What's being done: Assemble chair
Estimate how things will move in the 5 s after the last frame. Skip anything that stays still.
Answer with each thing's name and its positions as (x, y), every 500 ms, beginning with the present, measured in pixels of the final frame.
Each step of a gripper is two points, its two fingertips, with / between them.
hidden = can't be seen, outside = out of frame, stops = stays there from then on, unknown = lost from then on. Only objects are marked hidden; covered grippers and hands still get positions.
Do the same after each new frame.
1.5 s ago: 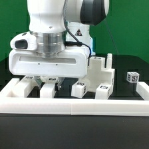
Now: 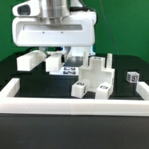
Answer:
white chair backrest: (44, 59) (51, 54) (58, 48) (65, 43) (76, 43) (82, 43) (91, 45) (96, 46) (97, 46) (98, 47) (98, 48)
gripper: (50, 62)/(61, 62) (64, 48)/(75, 48) (67, 46)/(78, 46) (72, 44)/(83, 44) (79, 44)/(89, 44) (85, 44)/(96, 45) (94, 46)/(105, 46) (102, 47)/(113, 47) (102, 48)/(113, 48) (104, 48)/(115, 48) (103, 49)/(114, 49)

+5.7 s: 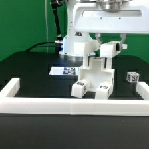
white chair backrest: (101, 48) (99, 47) (99, 47) (100, 47) (100, 48) (99, 49) (98, 53) (96, 59) (97, 62) (98, 62) (98, 62)
white chair seat with legs: (95, 79) (95, 79) (95, 79) (95, 79) (95, 79) (94, 78) (94, 78) (93, 78) (94, 76) (95, 73) (95, 73)
gripper: (106, 49)/(117, 50) (104, 48)/(115, 48) (105, 48)/(115, 48) (105, 49)/(116, 49) (105, 49)/(116, 49) (104, 50)/(115, 50) (103, 54)/(114, 55) (102, 57)/(113, 58) (97, 57)/(118, 59) (96, 56)/(119, 57) (98, 44)/(121, 44)

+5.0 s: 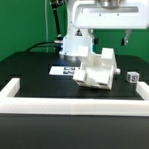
white chair backrest: (98, 62) (98, 62) (97, 61) (96, 61) (96, 61) (96, 61) (95, 61) (94, 61) (94, 61) (87, 62) (79, 63)
white chair seat with legs: (95, 73) (95, 73) (95, 75) (95, 77) (95, 77) (95, 77) (93, 78) (92, 78) (92, 78) (85, 79) (77, 81)
gripper: (98, 44)/(121, 44) (90, 47)/(112, 48) (87, 52)/(109, 54) (86, 57)/(109, 58) (86, 57)/(109, 58) (86, 56)/(109, 58) (84, 57)/(107, 59) (84, 57)/(107, 59) (84, 57)/(107, 59) (77, 58)/(101, 59) (65, 60)/(90, 61)

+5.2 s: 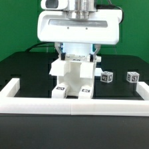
gripper: (65, 59)/(90, 61) (78, 45)/(104, 45) (99, 50)/(122, 50) (104, 52)/(127, 52) (122, 54)/(145, 54) (123, 57)/(145, 57) (126, 62)/(147, 62) (126, 64)/(147, 64) (125, 68)/(145, 67) (127, 71)/(146, 70) (126, 79)/(145, 78)

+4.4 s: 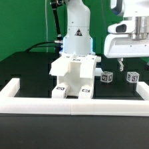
white cube nut with markers: (133, 77) (133, 77) (133, 77) (131, 76) (126, 62) (125, 53) (111, 46) (102, 45) (93, 45) (91, 47) (90, 48)
gripper: (126, 71)/(146, 70) (127, 77)/(146, 76) (128, 79)/(142, 79) (130, 79)/(138, 79) (121, 62)/(130, 61) (122, 55)/(131, 54) (107, 50)/(117, 49) (100, 47)/(110, 46) (87, 48)/(97, 47) (86, 49)/(96, 48) (85, 51)/(95, 50)

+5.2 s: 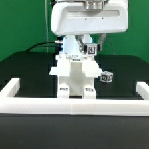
white cube nut with markers: (91, 49) (91, 49) (91, 49) (91, 50) (91, 52) (90, 52) (90, 52) (90, 52) (90, 52) (91, 53) (92, 53)
gripper: (86, 51)/(96, 51) (86, 52)/(96, 51) (86, 51)/(96, 51) (86, 51)/(96, 51) (86, 54)/(96, 53) (85, 54)/(95, 53) (85, 54)/(95, 53) (85, 54)/(96, 54) (84, 54)/(95, 54) (87, 54)/(95, 55) (84, 54)/(99, 56)

